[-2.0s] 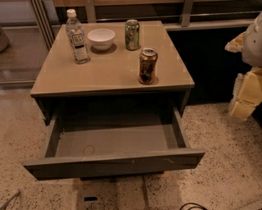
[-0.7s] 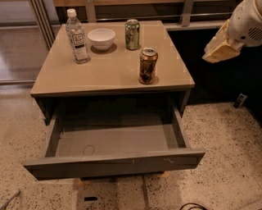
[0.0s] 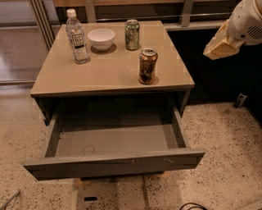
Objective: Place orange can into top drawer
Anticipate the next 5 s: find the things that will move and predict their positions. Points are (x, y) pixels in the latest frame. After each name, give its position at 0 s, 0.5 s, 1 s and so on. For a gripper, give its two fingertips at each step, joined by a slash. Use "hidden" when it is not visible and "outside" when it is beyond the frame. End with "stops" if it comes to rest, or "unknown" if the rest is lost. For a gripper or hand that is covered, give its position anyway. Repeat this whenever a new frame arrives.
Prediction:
robot gripper: (205, 55)/(206, 50) (196, 54)/(197, 49) (184, 50)/(186, 45) (174, 52)/(178, 43) (164, 61)/(172, 39) (159, 68)/(172, 35) (152, 70)/(165, 40) (146, 71)/(158, 45) (141, 71)/(150, 49) (137, 70)/(145, 53) (138, 68)/(142, 55)

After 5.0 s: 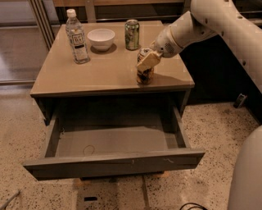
orange can: (146, 66) (145, 67) (146, 69) (149, 71) (146, 86) (143, 102) (145, 107) (146, 119) (147, 122) (146, 126) (143, 130)
robot gripper: (138, 68)/(142, 55) (137, 68)/(141, 56) (139, 70)/(143, 58) (141, 73)/(145, 60) (138, 88)/(142, 74) (135, 104)/(139, 90) (137, 111)/(140, 97) (139, 124)/(142, 109) (139, 128)/(142, 113) (139, 132)/(142, 116) (137, 135)/(139, 120)

